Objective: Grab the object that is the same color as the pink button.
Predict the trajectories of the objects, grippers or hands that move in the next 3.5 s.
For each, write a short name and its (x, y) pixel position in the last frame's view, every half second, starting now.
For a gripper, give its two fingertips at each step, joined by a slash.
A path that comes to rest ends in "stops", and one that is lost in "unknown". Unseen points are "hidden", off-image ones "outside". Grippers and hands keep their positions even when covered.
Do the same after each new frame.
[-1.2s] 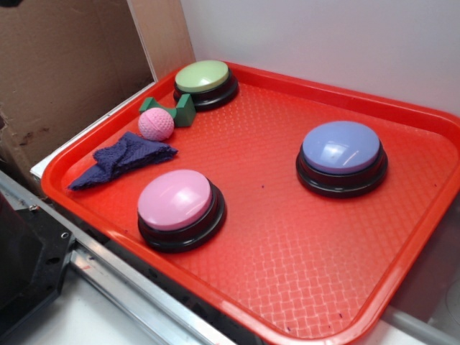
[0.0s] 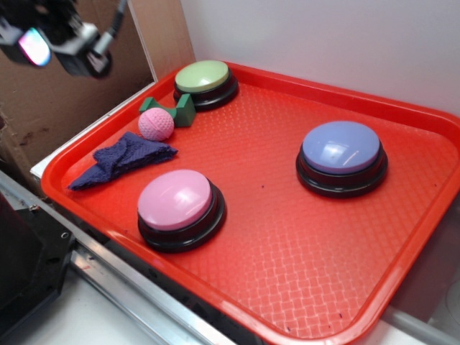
pink dimpled ball: (156, 124) (156, 124) (156, 124) (158, 125) (159, 125) (160, 125) (166, 115) (156, 70)
robot's right gripper: (50, 58)/(100, 67) (105, 112)/(152, 110) (124, 127)/(170, 124) (128, 122)/(175, 122) (142, 126)/(179, 128) (149, 127)/(171, 129) (159, 122)/(176, 126) (159, 67)/(176, 72)

